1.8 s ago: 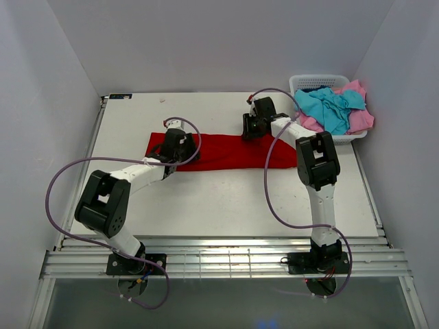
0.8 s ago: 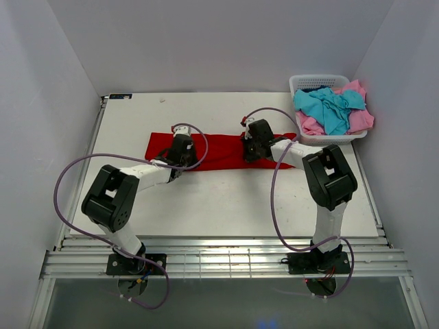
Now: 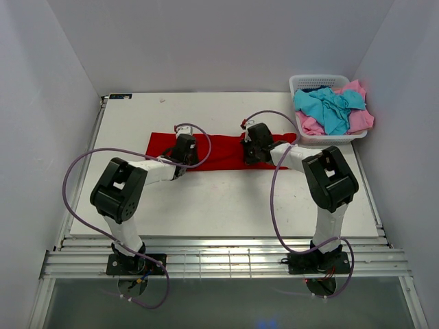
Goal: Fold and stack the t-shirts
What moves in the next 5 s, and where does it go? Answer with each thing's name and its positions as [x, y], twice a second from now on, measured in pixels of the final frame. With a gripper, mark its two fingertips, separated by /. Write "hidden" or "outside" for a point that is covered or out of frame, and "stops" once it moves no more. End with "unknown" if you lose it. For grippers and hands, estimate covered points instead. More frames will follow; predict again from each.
red t-shirt: [223, 151] [225, 151] [226, 153] [229, 157] [230, 159] [232, 160] [233, 160] [221, 159] [213, 161] [216, 162] [222, 165]
left gripper: [196, 159]/[193, 153] [198, 154]/[196, 150] [190, 150]/[188, 147] [174, 155]/[172, 151] [166, 149]/[159, 140] [171, 147]/[165, 138] [175, 154]/[174, 151] [174, 182]/[173, 179] [175, 206]/[174, 203] [190, 216]/[189, 213] [211, 214]/[208, 209]
right gripper: [246, 161]/[244, 147] [247, 159]/[246, 153] [248, 161]/[247, 156] [251, 165]/[250, 160] [259, 162]/[256, 147] [268, 165]/[263, 142] [270, 160]/[267, 153] [261, 139]/[259, 134] [257, 125]/[256, 120] [253, 122]/[253, 113] [251, 122]/[253, 106]

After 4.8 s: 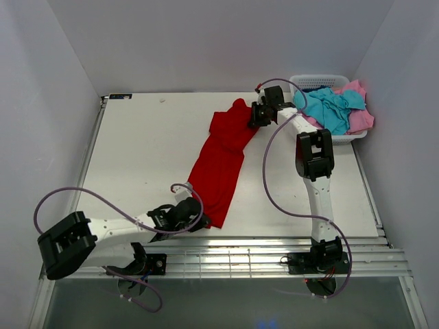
red t-shirt: [222, 164] [223, 167] [225, 169] [225, 169] [224, 169] [224, 169] [227, 172] stops
left gripper: [210, 223]/[209, 219] [212, 195]/[205, 187] [214, 168]/[206, 155] [227, 152]/[222, 140] [229, 147]/[225, 139] [227, 146]/[225, 141] [225, 145]/[223, 141] [228, 140]/[226, 137] [231, 136]/[229, 132] [227, 135]/[225, 132] [227, 135]/[225, 132]
right gripper: [251, 123]/[252, 108] [252, 119]/[255, 101] [245, 136]/[248, 115] [238, 190]/[236, 169] [235, 211]/[232, 195] [231, 225]/[229, 214] [235, 221]/[234, 217] [234, 226]/[232, 216] [232, 232]/[227, 214] [226, 233]/[220, 217] [221, 229]/[217, 217]

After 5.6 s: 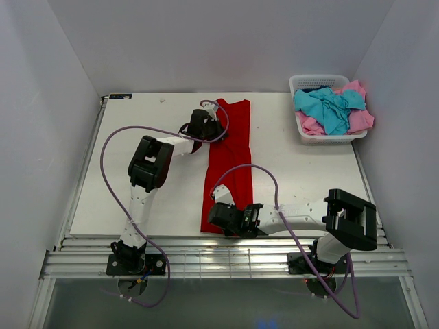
red t-shirt: [228, 169] [226, 169] [224, 170] [224, 170] [224, 170] [224, 170] [224, 170] [224, 170] [225, 171] [228, 179] [229, 174]
left gripper: [227, 136]/[225, 132] [227, 136]/[225, 132] [227, 136]/[225, 132] [222, 132]/[218, 121] [202, 143]/[193, 124] [198, 184]/[194, 168] [200, 210]/[196, 197] [206, 224]/[202, 213] [206, 229]/[204, 223] [211, 242]/[210, 238] [220, 227]/[219, 223]
right gripper: [214, 223]/[213, 218] [212, 225]/[211, 221] [207, 230]/[206, 226] [216, 232]/[213, 215] [231, 224]/[230, 205] [240, 229]/[238, 207] [236, 234]/[234, 211] [234, 234]/[232, 217] [232, 234]/[231, 225] [228, 240]/[228, 236] [229, 224]/[229, 220]

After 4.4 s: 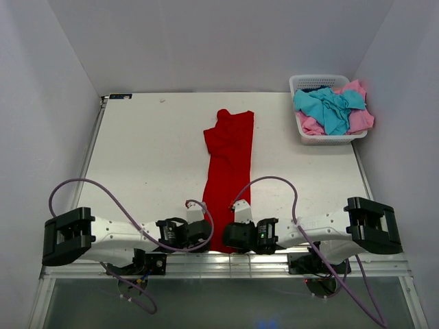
red t-shirt: [228, 180] [228, 175] [230, 163] [230, 159] [230, 157] [231, 154] stops
left gripper: [210, 243]/[209, 240] [219, 230]/[218, 227] [223, 203]/[222, 199] [224, 183]/[223, 180] [223, 171]/[222, 167] [228, 151]/[225, 140] [224, 158]/[220, 145] [220, 172]/[216, 161] [221, 178]/[216, 167] [221, 183]/[216, 174] [221, 185]/[217, 176]
right gripper: [228, 242]/[228, 238] [228, 228]/[228, 224] [231, 196]/[231, 192] [231, 174]/[230, 170] [232, 162]/[231, 157] [238, 148]/[237, 138] [242, 155]/[239, 137] [241, 164]/[236, 144] [238, 164]/[233, 145] [235, 165]/[230, 146] [238, 147]/[233, 129]

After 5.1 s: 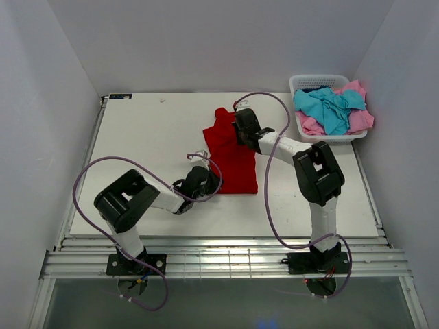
red t-shirt: [232, 153] [232, 154] [232, 154] [232, 154] [232, 155] [231, 167] [234, 180] [236, 173] [238, 160] [238, 147] [239, 136]
left gripper: [221, 185]/[217, 176] [231, 174]/[225, 156] [228, 180]/[219, 163] [224, 186]/[213, 171] [221, 191]/[209, 178] [211, 205]/[207, 200] [210, 215]/[208, 211] [216, 196]/[214, 192] [221, 174]/[219, 170] [224, 158]/[222, 154] [224, 147]/[222, 143]
right gripper: [239, 143]/[235, 124] [249, 161]/[247, 137] [249, 171]/[249, 149] [250, 182]/[252, 161] [249, 190]/[253, 172] [248, 202]/[248, 194] [250, 216]/[249, 211] [250, 200]/[249, 195] [250, 176]/[250, 171] [251, 155]/[251, 150] [252, 138]/[252, 133]

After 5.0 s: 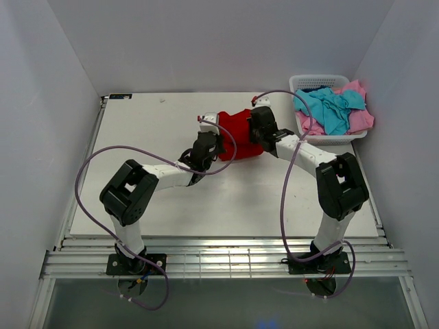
red t-shirt: [239, 135] [236, 126] [231, 119] [231, 130] [230, 142] [230, 163] [235, 193] [236, 199] [235, 193] [235, 190] [233, 187]
left gripper: [224, 146]/[222, 142] [224, 137]/[222, 133] [217, 135]/[215, 131] [215, 146]/[213, 142] [221, 181]/[219, 177] [219, 203]/[217, 199] [218, 240]/[216, 237] [219, 234]/[217, 231] [215, 219]/[212, 217] [217, 214]/[213, 212] [215, 210]/[212, 207]
right gripper: [252, 136]/[252, 132] [248, 126]/[248, 121] [244, 118]/[243, 113] [247, 133]/[246, 129] [250, 164]/[250, 159] [246, 189]/[245, 184] [232, 233]/[232, 228] [236, 225]/[236, 220] [246, 214]/[247, 210] [248, 201]/[249, 197] [244, 189]/[246, 185]

